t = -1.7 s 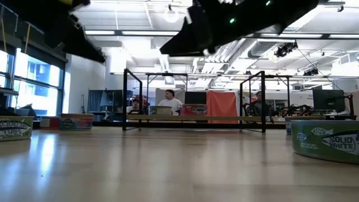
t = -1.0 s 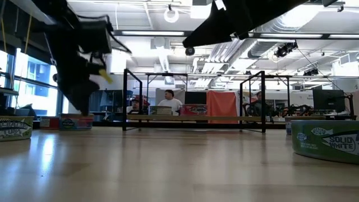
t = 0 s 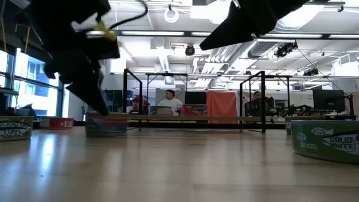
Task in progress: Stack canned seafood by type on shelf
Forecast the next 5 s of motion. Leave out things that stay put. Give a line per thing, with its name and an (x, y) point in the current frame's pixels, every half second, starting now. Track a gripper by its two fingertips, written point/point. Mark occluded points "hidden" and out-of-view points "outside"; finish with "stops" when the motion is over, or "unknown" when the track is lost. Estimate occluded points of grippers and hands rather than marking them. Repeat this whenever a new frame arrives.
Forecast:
blue tuna can: (106, 125) (121, 125) (136, 126) (145, 126) (152, 126) (158, 124) (162, 118) (165, 111) (171, 107) (187, 101) (222, 89)
robot's left gripper: (108, 114)/(108, 114) (148, 86)/(148, 86) (148, 86)/(148, 86) (128, 93)/(128, 93) (136, 118)/(124, 129) (148, 118)/(147, 119) (156, 99)/(156, 99) (163, 95)/(163, 95) (167, 84)/(167, 84) (148, 70)/(148, 70) (145, 60)/(145, 60)
robot's right gripper: (201, 49)/(204, 47) (178, 90)/(176, 82) (147, 108)/(147, 93) (160, 94)/(163, 84) (172, 78)/(175, 75) (173, 70)/(178, 66) (171, 86)/(170, 76) (171, 113)/(165, 100) (167, 108)/(164, 97) (190, 86)/(190, 79) (215, 89)/(216, 83)

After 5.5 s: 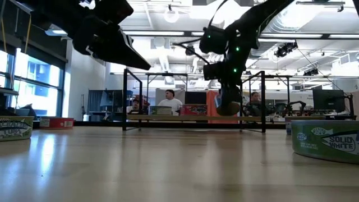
robot's left gripper: (150, 68)/(149, 68) (149, 67)/(149, 67) (149, 67)/(149, 67) (146, 72)/(146, 72) (146, 71)/(146, 71) (153, 60)/(153, 60) stops
robot's right gripper: (223, 107)/(223, 100) (221, 112)/(221, 103) (224, 107)/(225, 96) (198, 72)/(204, 71) (282, 75)/(285, 79) (304, 57)/(305, 61) (305, 64)/(306, 64) (298, 68)/(299, 68) (329, 73)/(321, 75) outside outside

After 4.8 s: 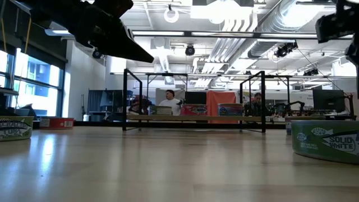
green tuna can: hidden hidden hidden hidden hidden hidden (297, 131) (288, 132) (279, 132) stops
robot's left gripper: (153, 61)/(153, 60) (152, 62)/(151, 62) (133, 77)/(132, 77) (107, 76)/(107, 76) (105, 74)/(105, 74) (107, 71)/(107, 71) (110, 69)/(110, 69) (113, 65)/(113, 65) (81, 74)/(81, 74) (60, 101)/(61, 102) outside
robot's right gripper: outside (338, 122)/(344, 116) (303, 106)/(306, 103) (304, 107)/(308, 104) (275, 102)/(277, 103) (275, 72)/(272, 78) (335, 123)/(339, 121) (251, 80)/(251, 87) (208, 69)/(213, 75) (193, 93)/(197, 95) (190, 87)/(194, 89)

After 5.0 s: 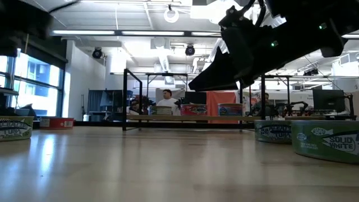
blue tuna can: hidden hidden (10, 124) (30, 123) (37, 123) (49, 123) (61, 124) (92, 124) (141, 125) (146, 125) (163, 126)
green tuna can: (4, 128) (6, 128) (59, 128) (76, 127) (76, 127) (76, 127) (76, 127) (80, 128) (89, 129) stops
robot's left gripper: outside outside (10, 113)/(10, 113) (45, 110)/(45, 110) (71, 120)/(71, 120) (82, 94)/(82, 94) (38, 114)/(38, 115) (111, 108)/(111, 108) (156, 106)/(156, 106) (147, 104)/(142, 109) (153, 125)/(152, 126)
robot's right gripper: (190, 87)/(195, 89) (190, 87)/(194, 89) (187, 49)/(191, 54) outside (240, 35)/(244, 41) (233, 53)/(236, 58) (232, 52)/(236, 57) (223, 41)/(227, 48) (218, 31)/(221, 39) (212, 43)/(216, 50) (198, 46)/(195, 49)

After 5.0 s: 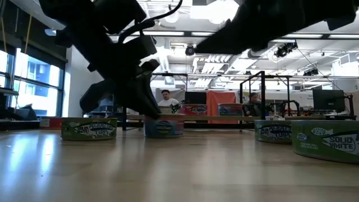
blue tuna can: (164, 126) (173, 113) (174, 110) (183, 103) (211, 92) (226, 98) (232, 103) (233, 107) stops
green tuna can: (89, 129) (89, 129) (89, 129) (89, 129) (89, 129) (89, 129) (89, 129) (89, 129) (89, 129) (90, 129) (96, 129)
robot's left gripper: (154, 124)/(154, 124) (169, 92)/(169, 92) (174, 86)/(174, 86) (173, 79)/(173, 79) (142, 91)/(142, 91) (115, 69)/(115, 69) (114, 69)/(114, 69) (113, 67)/(113, 67) (108, 66)/(108, 66) (90, 99)/(79, 104) (88, 131)/(83, 135)
robot's right gripper: (199, 49)/(196, 52) (199, 85)/(192, 74) (184, 114)/(180, 96) (183, 106)/(184, 98) (233, 53)/(232, 46) (231, 97)/(229, 89) (235, 107)/(233, 96) (235, 105)/(234, 91) (211, 75)/(218, 70) (182, 52)/(193, 54) (185, 40)/(195, 41)

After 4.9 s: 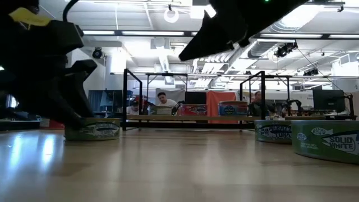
green tuna can: (92, 129) (114, 129) (156, 88) (159, 100) (156, 105) (156, 108) stops
robot's left gripper: (90, 125)/(80, 132) (101, 123)/(101, 123) (145, 80)/(145, 80) (160, 92)/(160, 92) (157, 93)/(157, 94) (160, 85)/(159, 86) (158, 110)/(158, 110) (162, 94)/(162, 94) (131, 64)/(131, 64) (110, 84)/(110, 84) (94, 86)/(94, 86)
robot's right gripper: (183, 55)/(193, 54) (202, 8)/(212, 12) (208, 20)/(217, 22) (208, 23)/(217, 24) (208, 24)/(217, 25) (208, 24)/(217, 26) (205, 30)/(215, 31) (206, 33)/(216, 33) (262, 56)/(271, 58) (259, 66)/(268, 66) (255, 73)/(264, 72)

